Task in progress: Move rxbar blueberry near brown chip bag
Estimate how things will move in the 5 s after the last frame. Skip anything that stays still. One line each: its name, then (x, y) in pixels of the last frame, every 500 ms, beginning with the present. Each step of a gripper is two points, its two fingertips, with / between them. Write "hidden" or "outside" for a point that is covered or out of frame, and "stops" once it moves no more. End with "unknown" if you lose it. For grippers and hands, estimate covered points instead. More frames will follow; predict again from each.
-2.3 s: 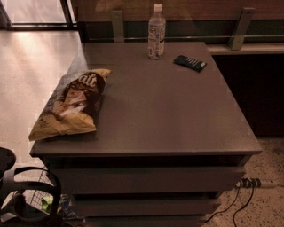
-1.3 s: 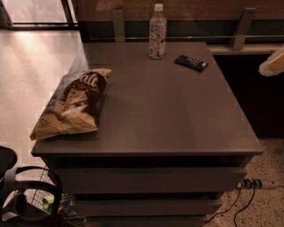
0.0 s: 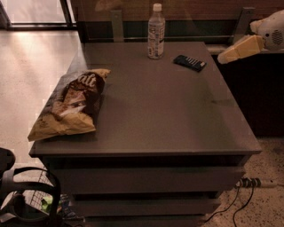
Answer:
robot gripper: (219, 60)/(252, 26) (214, 62)/(243, 31) (206, 67)/(234, 41) (203, 66)/(232, 42) (199, 68)/(220, 46) (194, 71)/(213, 52) (191, 73)/(215, 54) (187, 75)/(212, 55) (183, 76)/(208, 55) (182, 71)/(204, 55) (184, 68)/(201, 56)

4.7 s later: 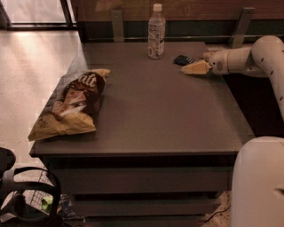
dark blue rxbar blueberry bar: (190, 63) (191, 63) (193, 62) (193, 62) (193, 62) (193, 62) (193, 62) (194, 61) (194, 57) (196, 47) (199, 37)
robot gripper: (182, 70)/(203, 55) (185, 68)/(200, 56) (187, 66)/(198, 56) (189, 64)/(196, 56) (189, 64)/(196, 56) (189, 64)/(196, 56) (189, 64)/(196, 56) (189, 63)/(196, 55) (190, 59)/(197, 51) (193, 49)/(199, 40) (195, 39)/(202, 29)

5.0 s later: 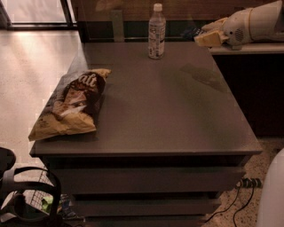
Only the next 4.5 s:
dark blue rxbar blueberry bar: (199, 37) (191, 43) (183, 48) (180, 50) (167, 58) (149, 71) (131, 83) (125, 93) (125, 95) (124, 96)
robot gripper: (195, 39)/(202, 29) (189, 46)/(193, 34) (182, 52)/(185, 39) (179, 53)/(182, 41) (166, 62)/(169, 49) (148, 74)/(151, 61) (130, 87)/(132, 73) (123, 97)/(124, 83) (122, 99)/(123, 84) (122, 101)/(122, 86)

